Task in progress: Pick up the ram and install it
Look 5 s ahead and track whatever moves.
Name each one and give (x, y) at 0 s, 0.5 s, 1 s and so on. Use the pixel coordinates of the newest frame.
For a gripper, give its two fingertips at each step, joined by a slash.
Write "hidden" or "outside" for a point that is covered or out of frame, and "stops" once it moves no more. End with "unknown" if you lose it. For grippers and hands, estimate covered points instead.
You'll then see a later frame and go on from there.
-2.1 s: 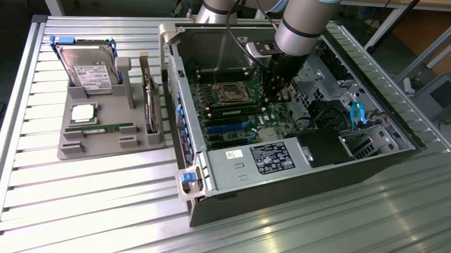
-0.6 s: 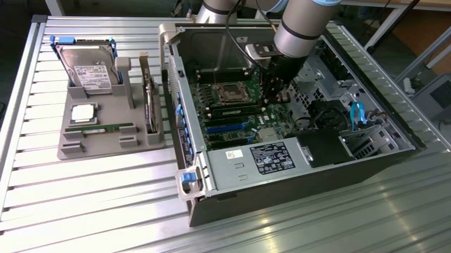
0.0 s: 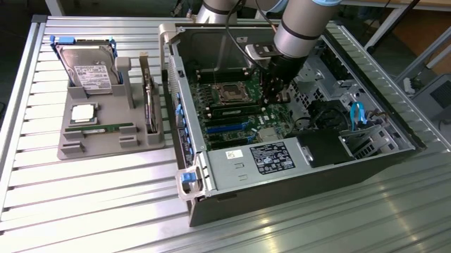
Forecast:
gripper: (263, 105)/(263, 105) (263, 105)/(263, 105) (263, 106)/(263, 106) (264, 103)/(264, 103) (266, 99)/(266, 99) (264, 99)/(264, 99) (257, 100)/(257, 100) (252, 100)/(252, 100) (241, 101)/(241, 101) (231, 102)/(231, 102) (229, 105)/(229, 105)

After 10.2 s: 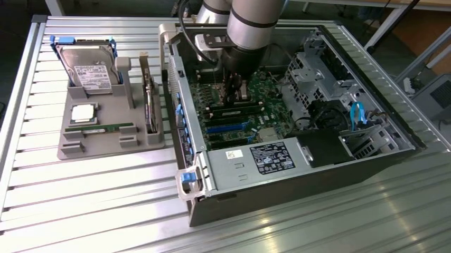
gripper: (228, 103)/(228, 103) (228, 103)/(228, 103) (228, 104)/(228, 104) (227, 105)/(227, 105) (220, 106)/(220, 106) (220, 108)/(220, 108) stops

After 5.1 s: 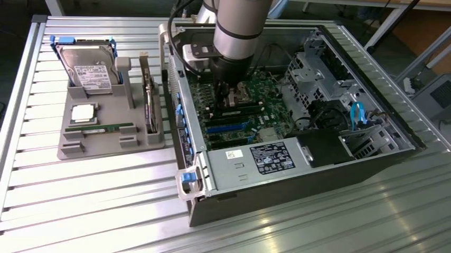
gripper: (219, 109)/(219, 109) (219, 110)/(219, 110) (218, 110)/(218, 110) (218, 110)/(218, 110) (218, 111)/(218, 111) (218, 111)/(218, 111) (218, 111)/(218, 111) (219, 109)/(219, 109) (221, 102)/(221, 102) (222, 97)/(222, 97) (224, 88)/(224, 88)

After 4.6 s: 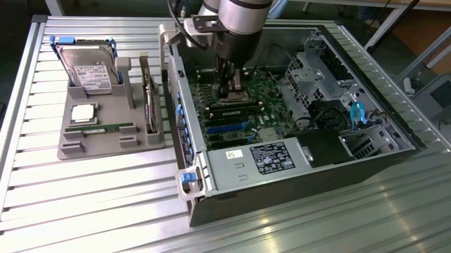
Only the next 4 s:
gripper: (222, 96)/(222, 96) (225, 86)/(225, 86) (228, 84)/(228, 84) (240, 83)/(240, 83) (249, 82)/(249, 82) (255, 82)/(255, 82) stops

